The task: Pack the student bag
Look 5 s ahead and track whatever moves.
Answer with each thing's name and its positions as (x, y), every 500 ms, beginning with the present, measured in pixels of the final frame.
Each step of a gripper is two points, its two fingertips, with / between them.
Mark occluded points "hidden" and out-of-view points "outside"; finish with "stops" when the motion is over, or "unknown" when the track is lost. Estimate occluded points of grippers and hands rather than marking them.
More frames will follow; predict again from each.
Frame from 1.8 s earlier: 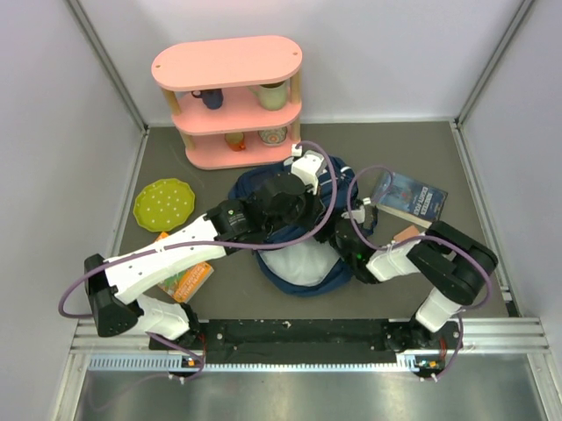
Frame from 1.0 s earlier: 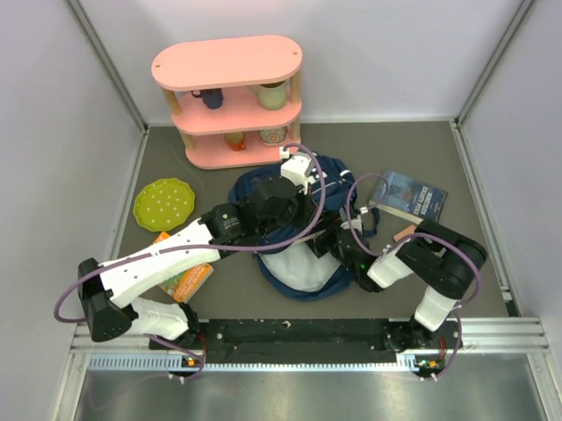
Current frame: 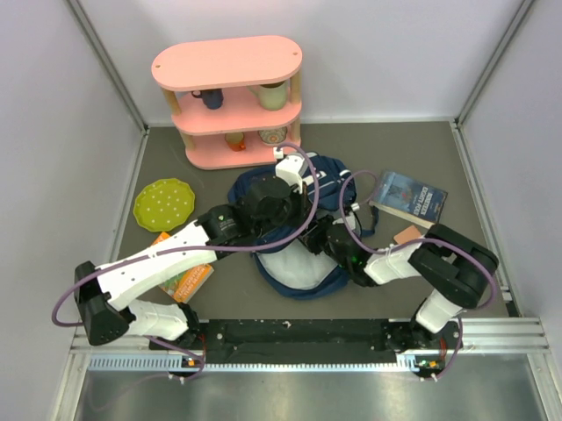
orange paperback book: (176, 268) (176, 268) (176, 268) (176, 268) (176, 268) (176, 268) (176, 268) (176, 267) (182, 262) (194, 252) (198, 251)
robot's left gripper: (314, 206)/(314, 206) (308, 209)/(308, 209) (303, 206)/(303, 206) (288, 213)/(311, 217) (232, 221)/(261, 213) (170, 263)/(189, 237) (155, 279)/(170, 251) (156, 288)/(167, 259) (163, 279)/(175, 253) (177, 272)/(187, 252) (180, 271)/(189, 252)
robot's right gripper: (291, 226)/(292, 228) (290, 226)/(299, 241) (294, 234)/(303, 245) (341, 245)/(347, 250) (330, 248)/(350, 248) (266, 255)/(283, 245) (239, 259)/(253, 249) (224, 259)/(240, 251) (211, 253)/(227, 245) (208, 256)/(223, 249) (216, 253)/(217, 253)

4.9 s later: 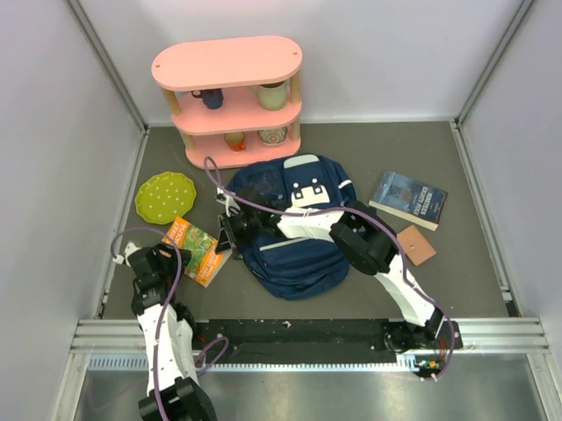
orange paperback book: (197, 252) (210, 244) (244, 200) (262, 223) (264, 253) (267, 254) (268, 251) (269, 250) (269, 249) (258, 237) (264, 211)
robot's left gripper: (179, 271)/(189, 252) (173, 253)/(186, 231) (152, 243)/(169, 220) (190, 243)/(202, 225) (205, 252)/(215, 237) (226, 258)/(241, 248) (240, 257)/(252, 247) (246, 252)/(257, 242) (258, 242)/(260, 240) (244, 230)/(247, 229) (250, 204)/(252, 203)
robot's right gripper: (216, 253)/(217, 253) (222, 246)/(222, 246) (245, 193)/(245, 193) (275, 212)/(275, 212) (290, 268)/(290, 268) (293, 261)/(293, 261) (293, 260)/(293, 260) (293, 261)/(293, 261) (294, 262)/(294, 262) (305, 231)/(317, 233) (307, 242)/(322, 246)

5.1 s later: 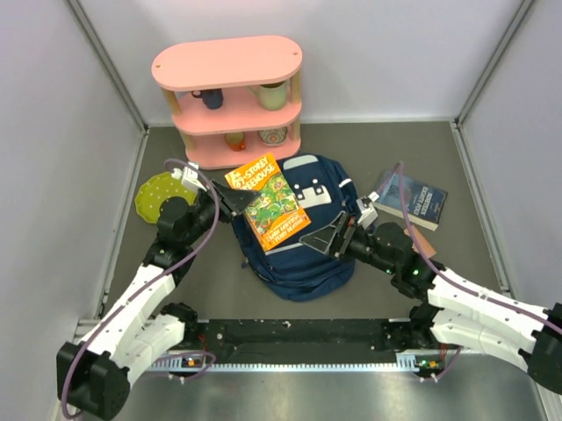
orange paperback book: (268, 202) (285, 178) (290, 178) (293, 180) (296, 183) (300, 186) (309, 181) (312, 179) (307, 183) stops
robot's left gripper: (256, 194)/(258, 192) (273, 171)/(273, 168) (280, 168)/(279, 165) (282, 170)/(287, 163) (288, 171)/(292, 168) (290, 177)/(293, 174) (287, 176)/(292, 172) (287, 173)/(291, 169) (288, 172)/(291, 169) (288, 170)/(289, 169) (284, 174)/(285, 172)
robot's right gripper: (301, 239)/(314, 245) (293, 208)/(301, 220) (298, 189)/(299, 191) (310, 190)/(311, 192) (308, 195)/(308, 197) (312, 198)/(312, 199) (325, 191)/(326, 192) (322, 188)/(322, 189) (316, 196)/(317, 197) (316, 196)/(316, 198) (327, 199)/(334, 207)

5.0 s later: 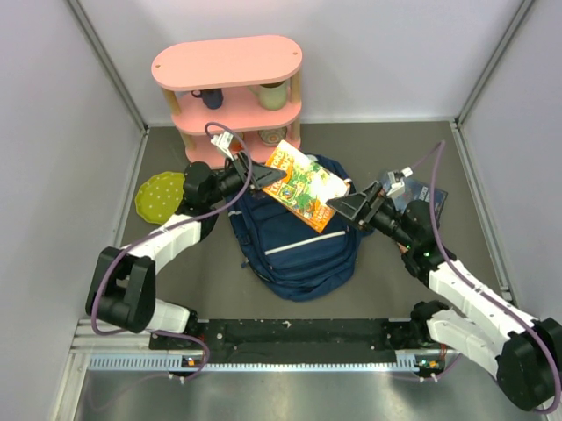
orange paperback book: (304, 186) (304, 179) (304, 181) (307, 186) (327, 195) (353, 199) (374, 195) (376, 198) (376, 200) (377, 201) (382, 203)
robot's left gripper: (284, 174)/(285, 172) (283, 168)/(284, 166) (284, 170)/(285, 169) (285, 172)/(285, 170) (266, 193)/(281, 186) (249, 212)/(274, 217) (292, 246)/(313, 265) (303, 251)/(318, 266) (302, 244)/(317, 259) (298, 245)/(314, 263) (303, 248)/(306, 252)
robot's right gripper: (328, 201)/(335, 210) (325, 196)/(328, 208) (322, 190)/(322, 195) (321, 192)/(320, 194) (342, 204)/(343, 205) (370, 202)/(373, 204) (381, 205)/(384, 207) (383, 207)/(386, 210) stops

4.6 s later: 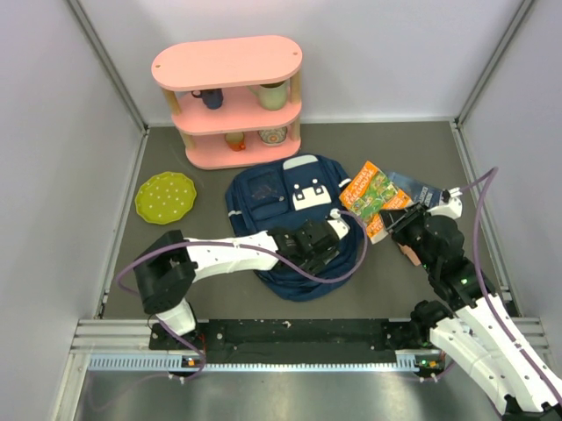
navy blue backpack: (294, 226) (294, 223) (293, 219) (299, 217) (302, 216) stops
orange paperback book: (377, 202) (384, 203) (391, 205) (390, 213) (373, 217) (346, 219) (327, 213) (315, 205) (312, 206) (315, 213) (312, 210)
robot's left gripper: (298, 246)/(313, 262) (304, 247)/(304, 247) (306, 232)/(306, 232) (297, 195)/(297, 195) (300, 192)/(300, 192) (302, 191)/(302, 191) stops
robot's right gripper: (382, 211)/(385, 213) (383, 211)/(386, 213) (396, 215)/(399, 218) (407, 222)/(410, 225) (380, 235)/(382, 237) (352, 231)/(353, 234) (332, 223)/(333, 225) (326, 210)/(327, 213) (317, 221)/(327, 235) (327, 238)/(329, 240) (311, 222)/(312, 223)

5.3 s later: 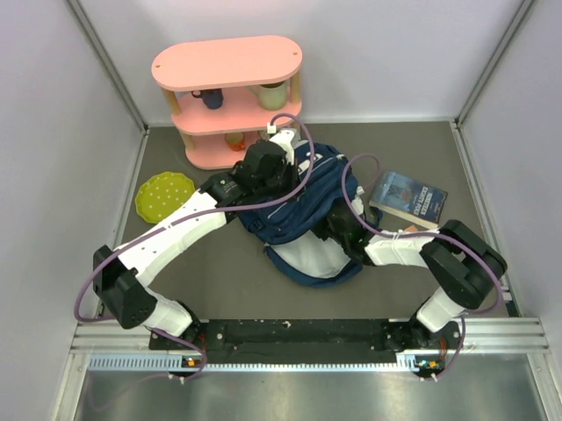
navy blue backpack: (302, 215) (302, 215) (303, 218) (302, 223) (298, 227) stops
robot's left gripper: (303, 189)/(303, 189) (301, 189)/(301, 189) (301, 195)/(301, 195) (299, 215)/(299, 215) (262, 215)/(285, 225) (256, 210)/(284, 219) (323, 167)/(347, 175) (365, 174)/(383, 177) (370, 188)/(391, 187) (371, 193)/(391, 189) (373, 194)/(384, 192)
robot's right gripper: (301, 215)/(302, 217) (301, 210)/(312, 224) (337, 228)/(352, 238) (366, 226)/(385, 238) (394, 209)/(415, 228) (425, 199)/(440, 224) (438, 195)/(451, 220) (435, 193)/(450, 215) (433, 195)/(447, 217) (428, 199)/(440, 219) (433, 203)/(439, 213)

